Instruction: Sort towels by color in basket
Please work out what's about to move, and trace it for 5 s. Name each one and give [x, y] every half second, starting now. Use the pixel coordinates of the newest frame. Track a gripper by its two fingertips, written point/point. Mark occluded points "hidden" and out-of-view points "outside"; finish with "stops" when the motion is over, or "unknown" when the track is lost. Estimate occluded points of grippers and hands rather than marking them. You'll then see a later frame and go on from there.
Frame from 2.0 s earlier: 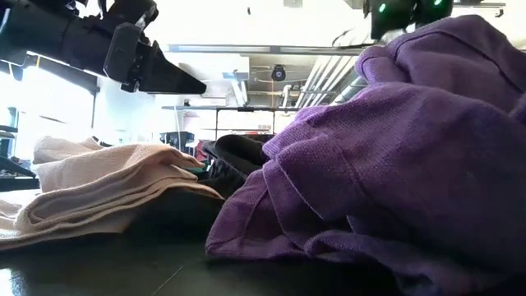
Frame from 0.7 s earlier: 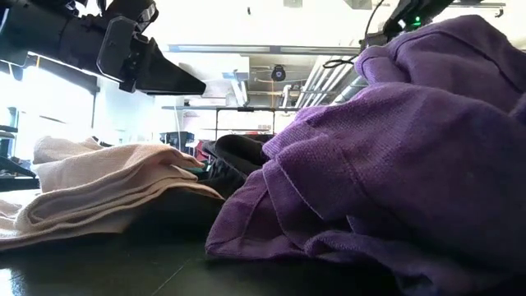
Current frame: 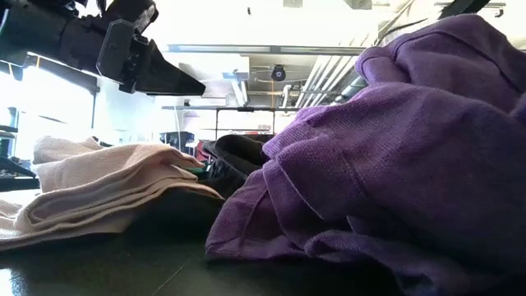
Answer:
left gripper: [204, 88]/[202, 91] [192, 58]/[191, 64] [192, 63]/[190, 71] [190, 71]/[187, 77] [192, 63]/[189, 70] [204, 22]/[201, 29] [195, 48]/[192, 52] [170, 75]/[168, 79] [150, 88]/[148, 91] [148, 85]/[145, 89] [149, 83]/[146, 86]
right gripper: [390, 169]/[403, 169] [374, 148]/[386, 148] [386, 160]/[399, 160] [389, 132]/[399, 132] [364, 89]/[370, 93] [314, 49]/[312, 60] [255, 123]/[263, 127] [228, 165]/[238, 166] [272, 149]/[279, 150] [348, 124]/[355, 125] [378, 132]/[389, 132]

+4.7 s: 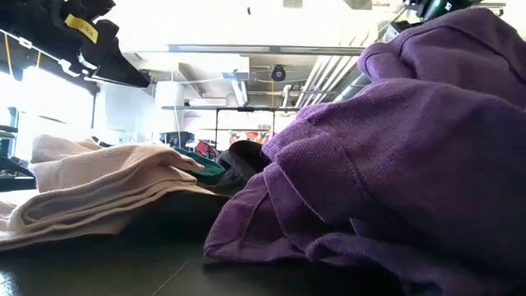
right gripper: [378, 119]/[386, 119] [378, 140]/[391, 140] [381, 148]/[394, 148] [387, 142]/[395, 142] [394, 169]/[407, 169] [390, 160]/[403, 160] [386, 140]/[394, 140] [392, 160]/[404, 160] [384, 148]/[393, 148] [390, 164]/[403, 164] [390, 164]/[403, 164]

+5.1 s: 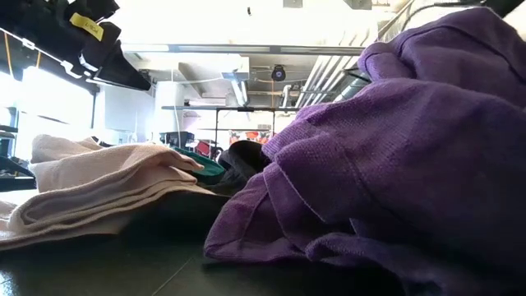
right gripper: [390, 164]/[403, 164] [382, 148]/[390, 148] [389, 162]/[401, 162] [384, 151]/[395, 151] [391, 152]/[404, 152] [394, 169]/[406, 169] [393, 160]/[403, 160] [393, 160]/[405, 160] [388, 156]/[400, 156] [387, 154]/[398, 154] [393, 160]/[404, 160]

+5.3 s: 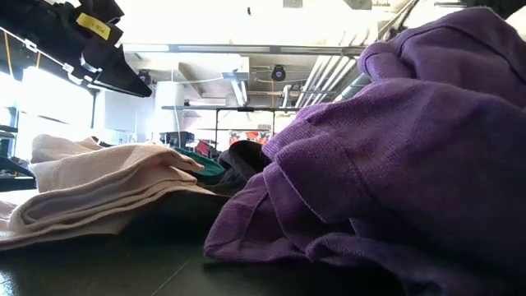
pink towel: hidden hidden hidden hidden hidden hidden [348, 72] [368, 97] [329, 110] [265, 126] [245, 122]
left gripper: [151, 92]/[149, 95] [166, 85]/[163, 89] [181, 77]/[178, 82] [193, 71]/[190, 76] [196, 61]/[193, 67] [202, 31]/[199, 36] [209, 15]/[206, 21] [211, 18]/[210, 25] [227, 15]/[225, 22] [244, 2]/[241, 9] [278, 27]/[283, 44]
right gripper: [390, 148]/[399, 148] [390, 142]/[400, 142] [390, 136]/[402, 136] [390, 136]/[401, 136] [388, 147]/[395, 147] [394, 99]/[399, 100] [375, 38]/[381, 41] [382, 70]/[388, 72] [349, 91]/[355, 94] [298, 109]/[302, 113] [282, 103]/[286, 108]

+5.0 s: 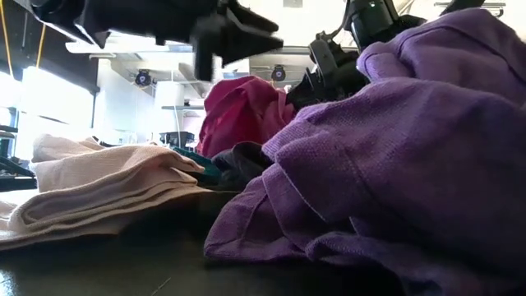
pink towel: [245, 122] [294, 117] [352, 76] [363, 100] [325, 105] [324, 87] [372, 99] hidden hidden hidden hidden
left gripper: [278, 27]/[283, 44] [242, 76]/[205, 95] [251, 127]/[248, 132] [253, 125]/[251, 129] [257, 116]/[255, 121] [265, 98]/[264, 103] [265, 99]/[264, 104] [265, 100]/[262, 105] [265, 99]/[264, 104] [265, 100]/[263, 105] [263, 104]/[261, 109]
right gripper: [282, 103]/[286, 108] [321, 90]/[326, 95] [371, 39]/[376, 44] [374, 77]/[380, 81] [356, 83]/[361, 87] [353, 57]/[358, 62] [385, 82]/[390, 86] [378, 136]/[390, 136] [384, 145]/[399, 145] [390, 124]/[403, 124] [389, 159]/[401, 159]

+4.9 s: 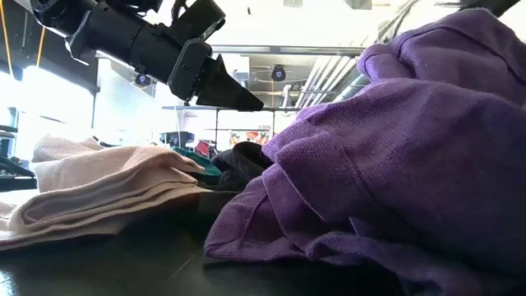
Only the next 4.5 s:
right gripper: [390, 160]/[403, 160] [381, 151]/[394, 151] [376, 147]/[388, 147] [386, 164]/[399, 164] [378, 160]/[390, 160] [374, 156]/[386, 156] [390, 169]/[403, 169] [385, 158]/[398, 158] [381, 156]/[394, 156] [379, 165]/[391, 165]

